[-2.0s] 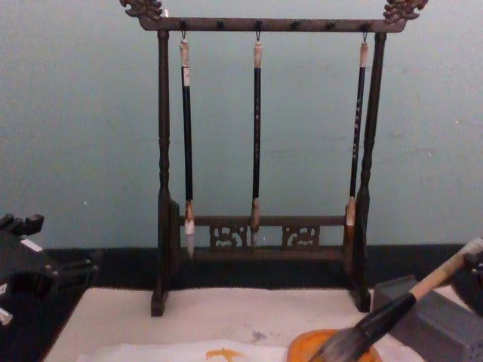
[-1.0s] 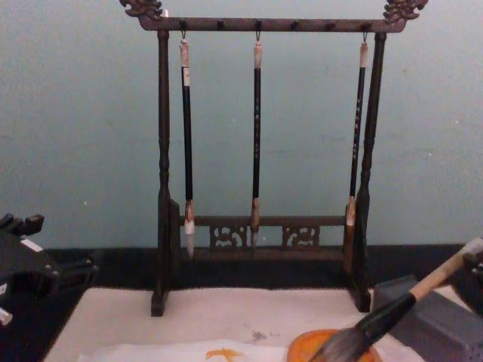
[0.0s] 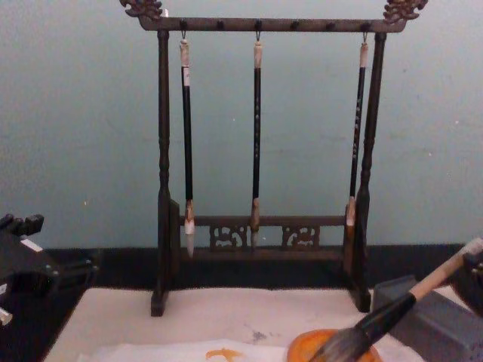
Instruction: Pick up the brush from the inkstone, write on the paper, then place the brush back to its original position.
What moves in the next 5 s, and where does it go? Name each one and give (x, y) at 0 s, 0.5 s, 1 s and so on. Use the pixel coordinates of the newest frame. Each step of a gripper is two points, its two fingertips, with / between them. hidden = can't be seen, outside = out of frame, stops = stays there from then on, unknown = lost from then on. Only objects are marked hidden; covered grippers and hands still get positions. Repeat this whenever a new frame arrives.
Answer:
large calligraphy brush: (397, 309) (397, 309) (397, 309) (397, 309) (397, 309) (397, 309) (397, 309) (397, 309) (397, 308) (397, 305) (394, 275)
right gripper: (467, 260)/(481, 264) (467, 258)/(481, 262) (462, 244)/(481, 257) (453, 236)/(481, 255) (436, 232)/(480, 255) (422, 231)/(468, 255) (419, 233)/(464, 255) (426, 240)/(456, 254) (432, 245)/(447, 251) (431, 242)/(444, 247) (426, 200)/(438, 205)

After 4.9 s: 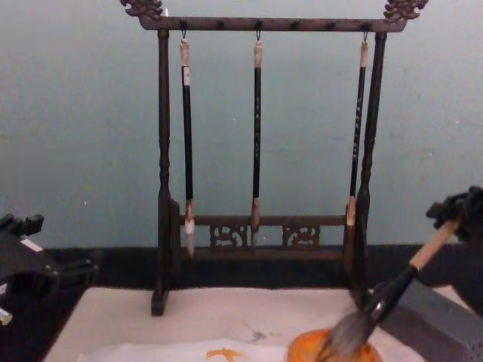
large calligraphy brush: (397, 284) (383, 236) (359, 205) (321, 200) (298, 211) (278, 230) (248, 249) (223, 258) (210, 255) (203, 271) (198, 286)
right gripper: (431, 212)/(443, 216) (408, 154)/(420, 158) (374, 116)/(386, 119) (325, 105)/(338, 106) (295, 110)/(308, 110) (269, 127)/(284, 124) (236, 140)/(251, 136) (208, 147)/(223, 141) (196, 150)/(212, 144) (187, 167)/(203, 161) (182, 183)/(197, 176)

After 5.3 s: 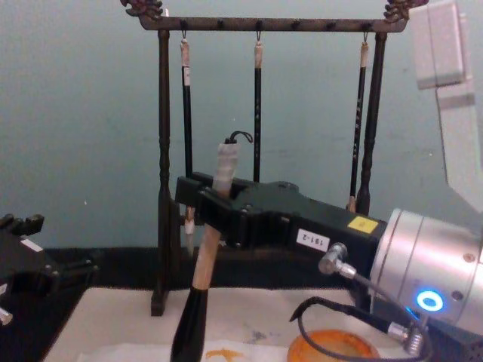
large calligraphy brush: (199, 292) (211, 289) (229, 278) (247, 240) (296, 179) (358, 173) (389, 211) (399, 240) (398, 256) (398, 269) (398, 277)
right gripper: (181, 191)/(197, 184) (192, 189)/(208, 183) (211, 182)/(226, 175) (234, 142)/(249, 138) (299, 84)/(313, 83) (378, 84)/(390, 86) (418, 128)/(430, 133) (430, 163)/(443, 170) (428, 182)/(440, 189) (428, 195)/(440, 202) (427, 203)/(439, 212)

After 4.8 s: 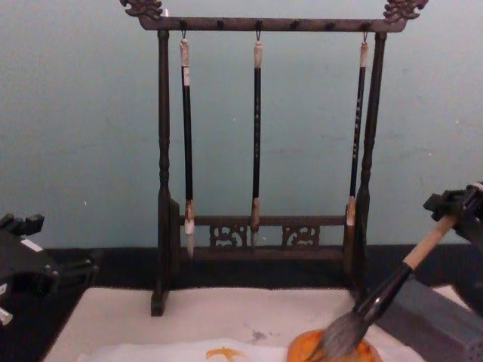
large calligraphy brush: (398, 276) (397, 278) (397, 279) (398, 282) (400, 285) (402, 289) (403, 294) (406, 299) stops
right gripper: (428, 203)/(439, 210) (427, 204)/(439, 215) (425, 206)/(438, 220) (423, 204)/(440, 225) (419, 199)/(443, 230) (415, 194)/(446, 235) (414, 200)/(450, 242) (416, 212)/(455, 250) (418, 218)/(461, 251) (433, 221)/(479, 243) (429, 223)/(477, 235)

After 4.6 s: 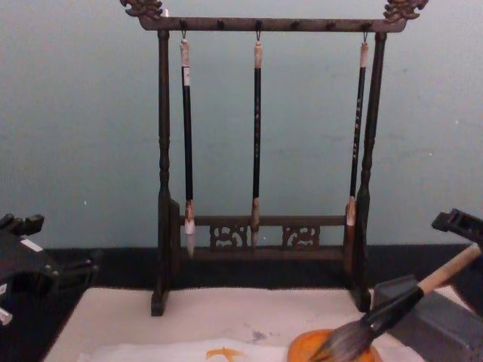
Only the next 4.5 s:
right gripper: (437, 222)/(481, 241) (426, 224)/(475, 233) (416, 226)/(468, 225) (405, 228)/(460, 217) (396, 237)/(451, 220) (386, 247)/(443, 223) stops

